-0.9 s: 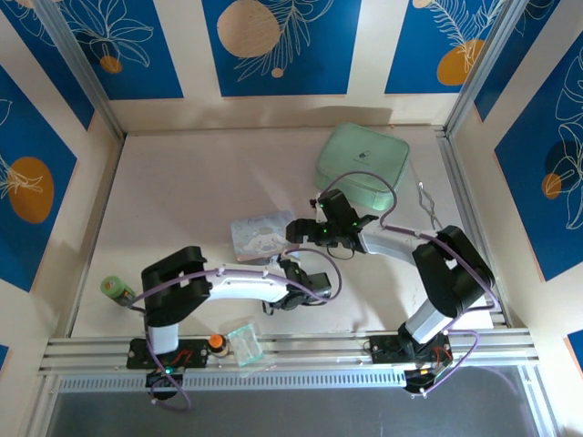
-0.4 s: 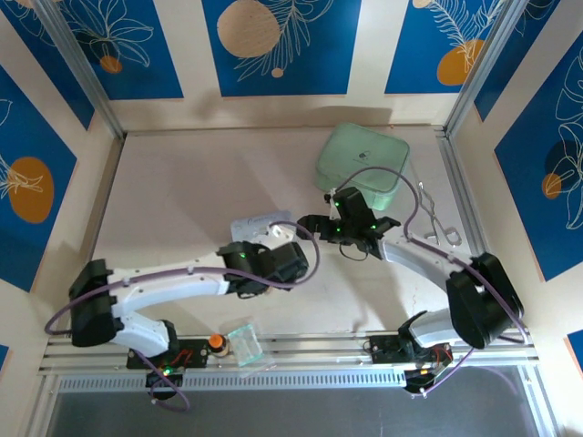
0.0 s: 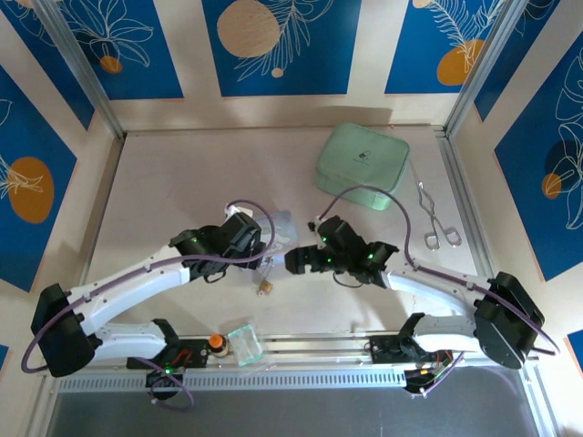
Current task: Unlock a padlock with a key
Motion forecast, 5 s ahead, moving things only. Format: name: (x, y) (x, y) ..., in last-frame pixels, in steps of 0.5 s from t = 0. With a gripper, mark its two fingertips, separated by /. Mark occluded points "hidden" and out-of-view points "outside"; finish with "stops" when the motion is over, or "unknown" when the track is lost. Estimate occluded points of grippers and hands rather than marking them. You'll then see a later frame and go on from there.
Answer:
light blue tin box: (264, 239) (264, 239) (265, 239) (267, 239) (268, 239) (271, 237) (271, 231) (271, 230) (269, 229) stops
brass padlock with key: (265, 280) (264, 280) hidden hidden (281, 276) hidden hidden hidden hidden hidden (307, 257)
left gripper: (232, 240)/(252, 267) (233, 237)/(244, 267) (231, 236)/(242, 267) (233, 237)/(245, 267) (245, 239)/(260, 269) (274, 255)/(281, 261) (284, 251)/(290, 256) (285, 250)/(290, 255) (283, 248)/(289, 253) (280, 247)/(286, 252) (277, 245)/(284, 250)
right gripper: (292, 272)/(296, 257) (262, 293)/(268, 281) (260, 290)/(268, 284) (274, 293)/(281, 286) (283, 290)/(291, 283) (289, 286)/(295, 280) (283, 275)/(292, 270) (290, 270)/(298, 266) (296, 269)/(304, 266) (301, 268)/(310, 267) (307, 268)/(315, 267)

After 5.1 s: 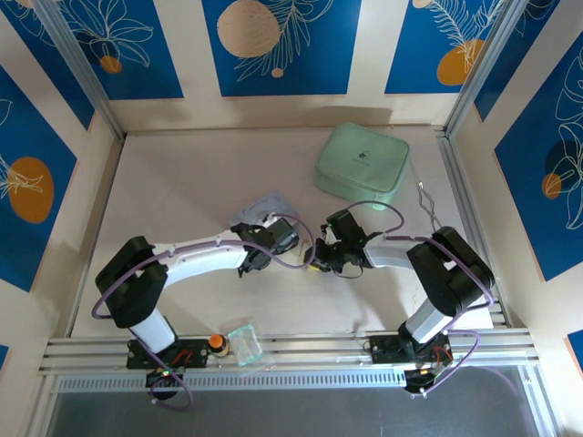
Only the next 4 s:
light blue tin box: (266, 226) (258, 219) (256, 215) stops
brass padlock with key: (307, 257) (315, 262) (320, 266) stops
left gripper: (277, 245)/(283, 249) (261, 233)/(269, 237) (243, 223)/(258, 236) (212, 216)/(241, 238) (179, 218)/(218, 229) (153, 223)/(200, 224) (154, 219)/(200, 219) (160, 213)/(206, 216) (161, 211)/(207, 214)
right gripper: (308, 268)/(316, 268) (314, 271)/(323, 272) (319, 275)/(331, 276) (321, 276)/(339, 277) (331, 258)/(359, 262) (354, 218)/(390, 224) (373, 208)/(410, 213) (371, 206)/(409, 210) (369, 206)/(407, 209)

